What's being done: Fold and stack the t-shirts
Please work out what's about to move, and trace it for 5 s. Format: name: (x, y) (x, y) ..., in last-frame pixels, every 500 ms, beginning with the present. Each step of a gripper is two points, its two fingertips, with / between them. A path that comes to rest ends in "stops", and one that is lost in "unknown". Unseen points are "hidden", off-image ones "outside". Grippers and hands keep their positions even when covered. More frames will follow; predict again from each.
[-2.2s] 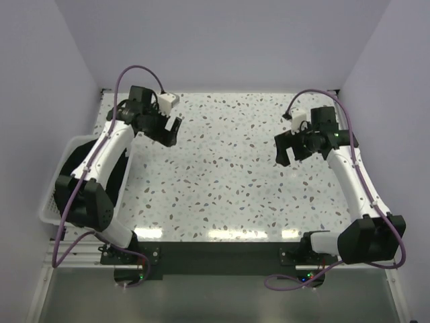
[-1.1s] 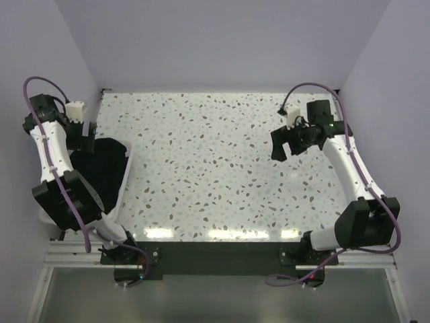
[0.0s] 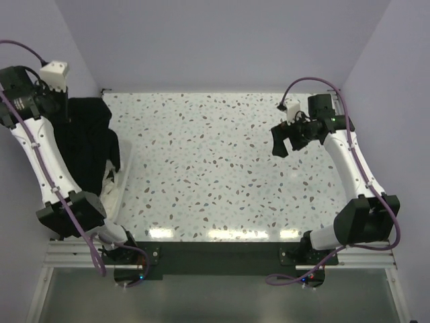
black t-shirt: (84, 145) (156, 89) (201, 107) (226, 155) (226, 155) (229, 155) (222, 161) (216, 165) (218, 160) (207, 169) (207, 169)
robot's left gripper: (70, 112)/(71, 113) (120, 36)/(121, 36) (173, 113)/(187, 121) (166, 139)/(178, 147) (170, 135)/(183, 142) (182, 120)/(194, 128) (169, 161)/(169, 161) (177, 112)/(188, 123) (178, 122)/(190, 131) (157, 125)/(170, 131) (160, 127)/(173, 134)
robot's right gripper: (273, 153)/(290, 142) (277, 144)/(297, 133) (280, 147)/(301, 137) (266, 161)/(282, 155) (258, 180)/(272, 174) (265, 193)/(271, 189) (283, 182)/(283, 182) (288, 165)/(288, 165) (283, 141)/(283, 141) (260, 190)/(266, 177) (253, 179)/(262, 173)

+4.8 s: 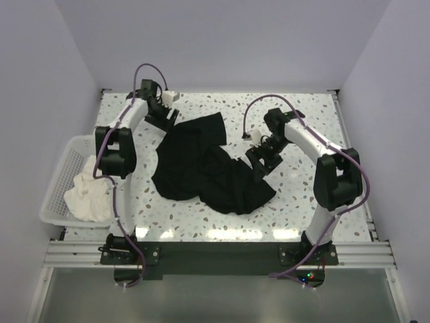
black t-shirt: (207, 169) (207, 169) (202, 170) (203, 179) stops
robot's left gripper: (159, 126)/(172, 132) (166, 128)/(179, 136) (166, 139)/(166, 139) (156, 160)/(156, 160) (157, 160)/(157, 161) (157, 161)/(157, 161) (157, 161)/(157, 161) (157, 161)/(157, 161) (156, 160)/(157, 161) (161, 120)/(170, 126) (181, 124)/(191, 134)
robot's right gripper: (256, 181)/(265, 174) (244, 167)/(255, 163) (259, 168)/(259, 168) (293, 175)/(302, 170) (228, 160)/(233, 156) (222, 161)/(227, 157) (224, 165)/(229, 161) (231, 161)/(232, 160) (235, 161)/(235, 161) (249, 153)/(249, 153) (259, 152)/(259, 152)

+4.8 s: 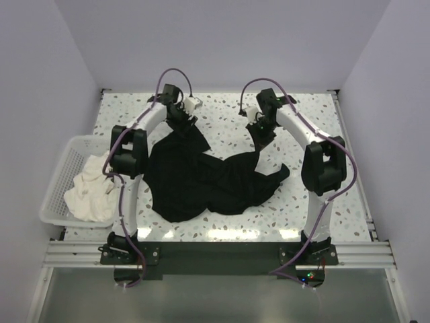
black t-shirt: (204, 178) (204, 178) (204, 178) (207, 173) (215, 140) (232, 95) (238, 76) (230, 76) (233, 72) (231, 74) (233, 117)
robot's left gripper: (179, 128)/(188, 136) (181, 118)/(191, 128) (184, 121)/(192, 129) (190, 125)/(190, 126) (165, 77)/(165, 77) (143, 20)/(143, 20) (175, 23)/(175, 23) outside outside outside (23, 24)/(23, 24)
robot's right gripper: (257, 152)/(257, 152) (260, 153)/(260, 153) (264, 152)/(264, 152) (269, 151)/(269, 151) (300, 113)/(300, 113) (343, 49)/(343, 49) (326, 33)/(326, 33) outside outside (385, 2)/(385, 2) outside

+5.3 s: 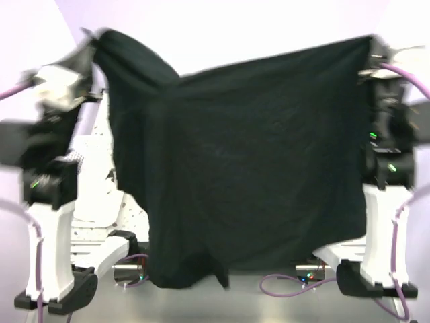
black t-shirt: (240, 158) (232, 183) (227, 175) stops
robot's left gripper: (97, 40)/(97, 40) (170, 101)/(170, 101) (180, 94)/(180, 94) (173, 90)/(183, 95) (162, 103)/(170, 106) (168, 110)/(176, 113) (175, 110)/(178, 110) (176, 101)/(176, 101) (171, 101)/(178, 102) (170, 112)/(177, 112) (175, 112)/(178, 112)
robot's right gripper: (371, 38)/(371, 38) (301, 110)/(301, 110) (291, 109)/(291, 109) (289, 114)/(290, 114) (290, 113)/(290, 113) (290, 112)/(290, 112) stops

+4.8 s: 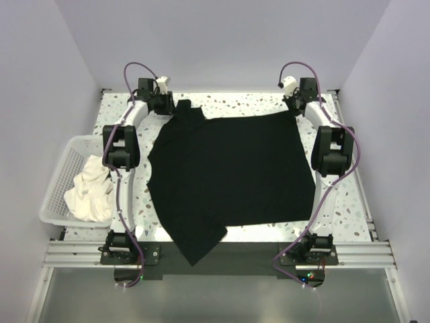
black t-shirt: (226, 174) (226, 173) (225, 172) (225, 170) (225, 174) (226, 183) (226, 186) stops
robot's left gripper: (172, 112)/(178, 113) (177, 109)/(177, 109) (174, 99)/(174, 99) (170, 104)/(170, 104) (165, 112)/(165, 113) (163, 139)/(163, 139) (164, 160)/(164, 160) (164, 157)/(164, 157) (164, 165)/(168, 168) (145, 137)/(152, 139) (153, 136)/(159, 139)
robot's right gripper: (292, 110)/(292, 110) (292, 111)/(292, 111) (293, 112)/(293, 111) (295, 109)/(295, 109) (298, 114)/(299, 114) (301, 128)/(301, 128) (300, 140)/(300, 140) (300, 139)/(300, 139) (300, 149)/(304, 144) (297, 133)/(304, 127) (288, 143)/(294, 136)

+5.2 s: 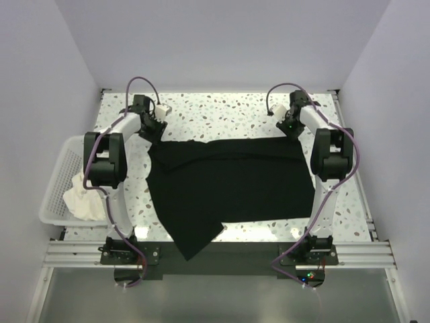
black t-shirt: (226, 186) (230, 186) (230, 186) (230, 186) (230, 186) (230, 186) (230, 184) (231, 172) (230, 174) (230, 181) (230, 183)
robot's left gripper: (153, 140)/(160, 144) (158, 129)/(165, 133) (162, 138)/(170, 142) (161, 144)/(168, 148) (162, 153)/(168, 155) (165, 155)/(165, 155) (164, 142)/(164, 142) (160, 101)/(160, 101) (163, 108)/(163, 108) (170, 135)/(170, 135) (167, 134)/(167, 134)
robot's right gripper: (291, 141)/(293, 138) (298, 143)/(305, 137) (298, 158)/(303, 150) (298, 164)/(302, 157) (299, 165)/(302, 158) (300, 161)/(301, 159) (302, 152)/(302, 152) (303, 110)/(303, 110) (299, 123)/(299, 123) (301, 136)/(301, 136) (302, 136)/(302, 136)

